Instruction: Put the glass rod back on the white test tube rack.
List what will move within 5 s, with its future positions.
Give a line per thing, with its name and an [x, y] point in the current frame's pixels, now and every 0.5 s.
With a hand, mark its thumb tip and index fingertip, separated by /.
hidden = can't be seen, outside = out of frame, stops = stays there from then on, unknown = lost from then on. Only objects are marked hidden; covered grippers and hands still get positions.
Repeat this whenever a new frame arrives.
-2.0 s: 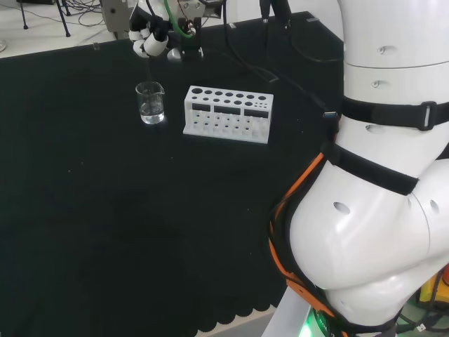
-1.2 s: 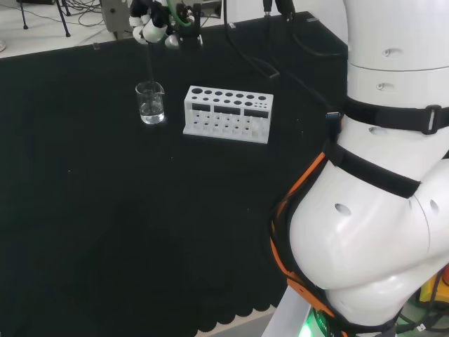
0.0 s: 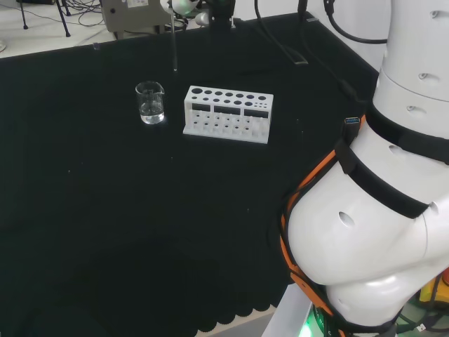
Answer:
glass rod: [173, 36] [176, 29] [185, 29] [193, 29] [194, 34] [194, 41] [192, 45] [189, 48] [186, 52] [184, 55] [188, 58]
five-fingered robot hand: [177, 8]/[169, 8] [180, 2]/[172, 2] [189, 1]/[181, 1] [198, 1]/[190, 0] [199, 6]/[191, 5] [199, 13]/[190, 12] [197, 16]/[189, 16] [195, 19]/[186, 19] [192, 22]/[184, 22] [189, 25]/[181, 25] [192, 29]/[184, 30]

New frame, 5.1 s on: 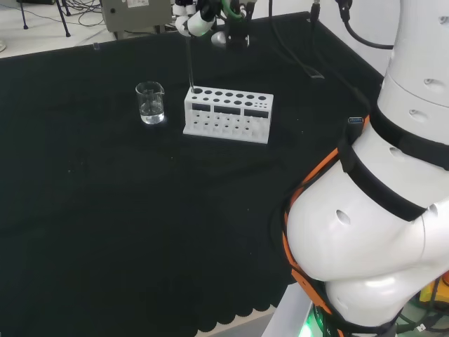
glass rod: [189, 59] [188, 62] [192, 63] [198, 62] [196, 58] [194, 58] [192, 60] [191, 63] [192, 66] [193, 74] [194, 82]
five-fingered robot hand: [193, 30]/[185, 32] [193, 34]/[185, 35] [197, 34]/[189, 36] [203, 36]/[194, 38] [199, 30]/[192, 32] [196, 32]/[189, 33] [194, 32]/[187, 34] [192, 36]/[185, 37] [194, 39]/[187, 40] [195, 47]/[188, 49] [197, 55]/[190, 58]

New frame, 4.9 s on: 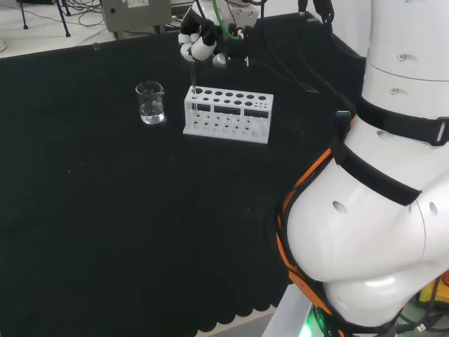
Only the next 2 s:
five-fingered robot hand: [196, 55]/[189, 57] [199, 58]/[192, 60] [200, 60]/[194, 62] [203, 56]/[196, 60] [207, 52]/[201, 57]

